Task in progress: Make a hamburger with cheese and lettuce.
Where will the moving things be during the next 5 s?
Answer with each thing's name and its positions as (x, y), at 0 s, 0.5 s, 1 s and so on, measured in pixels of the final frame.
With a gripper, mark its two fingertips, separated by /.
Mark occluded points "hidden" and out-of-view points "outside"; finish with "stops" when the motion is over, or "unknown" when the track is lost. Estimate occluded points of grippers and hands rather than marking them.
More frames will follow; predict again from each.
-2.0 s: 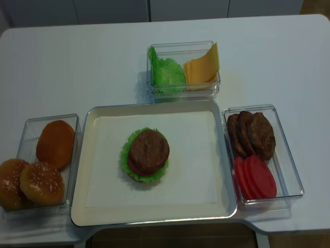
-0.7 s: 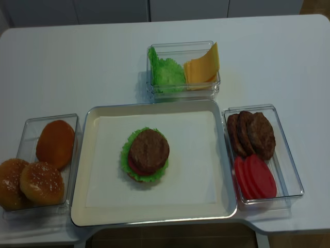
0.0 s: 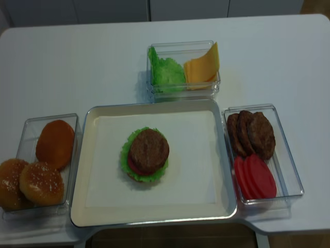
black robot gripper: outside outside (271, 85)/(287, 95) (250, 58)/(266, 65) (231, 43)/(245, 48) (222, 45)/(233, 50) (216, 47)/(224, 52) (214, 50)/(222, 55) (214, 51)/(220, 55) (214, 51)/(218, 54) (216, 44)/(219, 47)

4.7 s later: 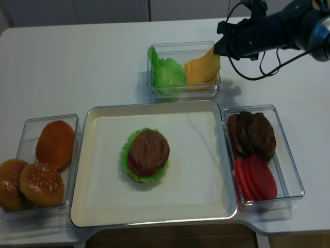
yellow cheese slice: (206, 67) (212, 57) (218, 46) (224, 36) (194, 73) (164, 113) (138, 147) (140, 151) (142, 154) (143, 156) (145, 154)
black robot gripper: (214, 52)/(217, 54) (218, 38)/(220, 40) (221, 24)/(224, 27) (225, 10)/(227, 13) (191, 48)/(194, 50) (157, 87)/(160, 90) (127, 121)/(131, 124) (128, 128)/(131, 131) (128, 135)/(132, 137) (131, 138)/(135, 139) (135, 139)/(138, 140)

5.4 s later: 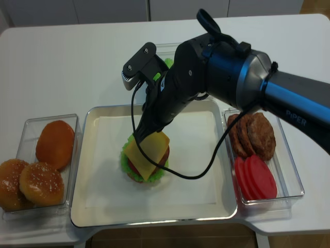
black robot gripper: (138, 139)/(141, 140) (138, 142)/(141, 141) (138, 143)/(142, 142) (139, 141)/(152, 142) (160, 120)/(174, 124) (240, 74)/(264, 72) (261, 70)/(288, 69) outside outside outside outside

